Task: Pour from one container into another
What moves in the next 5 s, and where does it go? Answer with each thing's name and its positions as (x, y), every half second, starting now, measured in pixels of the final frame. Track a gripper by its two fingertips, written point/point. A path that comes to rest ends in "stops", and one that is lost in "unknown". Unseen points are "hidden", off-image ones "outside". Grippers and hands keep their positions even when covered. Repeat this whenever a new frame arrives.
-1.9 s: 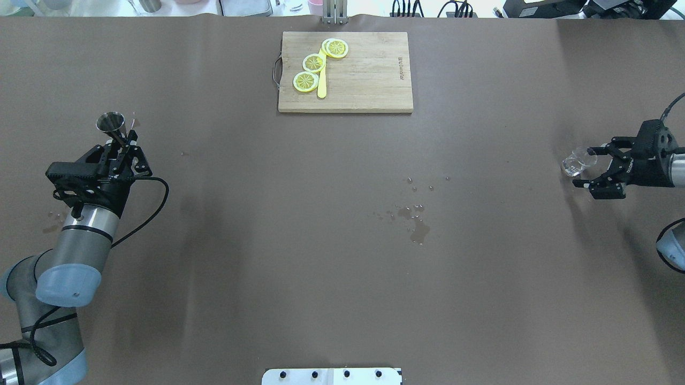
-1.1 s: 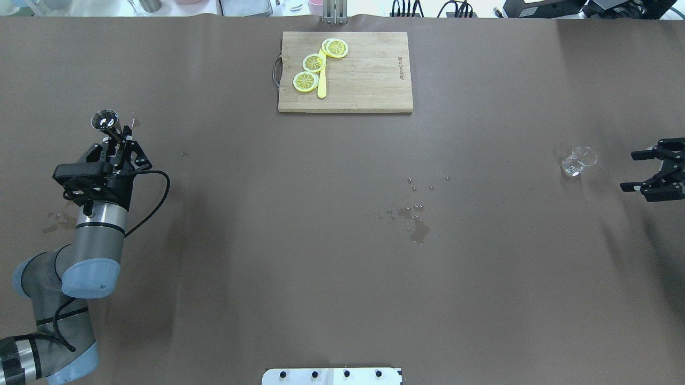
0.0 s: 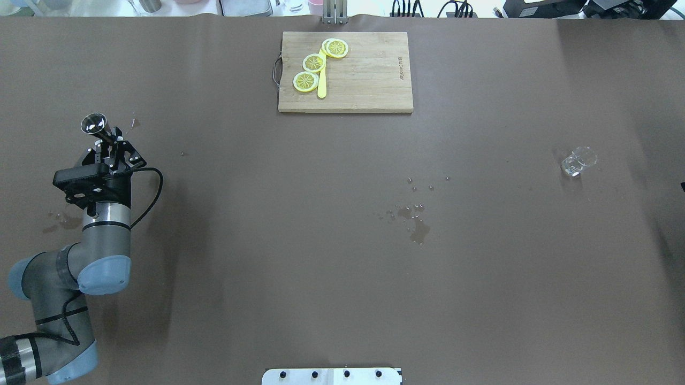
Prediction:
steel jigger: (107, 136) (108, 139) (110, 143) (114, 147) stops
robot's left gripper: (109, 131)/(118, 129) (107, 135)/(116, 133) (108, 136)/(118, 134) (104, 139)/(123, 135) (99, 141)/(129, 134) (92, 141)/(132, 131) (93, 136)/(133, 126) (82, 135)/(124, 124) (63, 137)/(108, 126) (61, 138)/(107, 129) (72, 144)/(120, 141)
robot's right gripper: (680, 187)/outside outside outside outside outside outside outside outside stops

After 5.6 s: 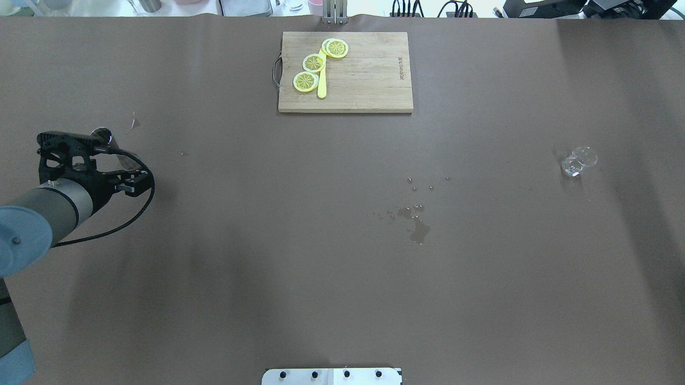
robot's left gripper: (97, 162)/(144, 168) (101, 139)/(144, 152) (17, 97)/(61, 117) outside outside outside outside outside stops

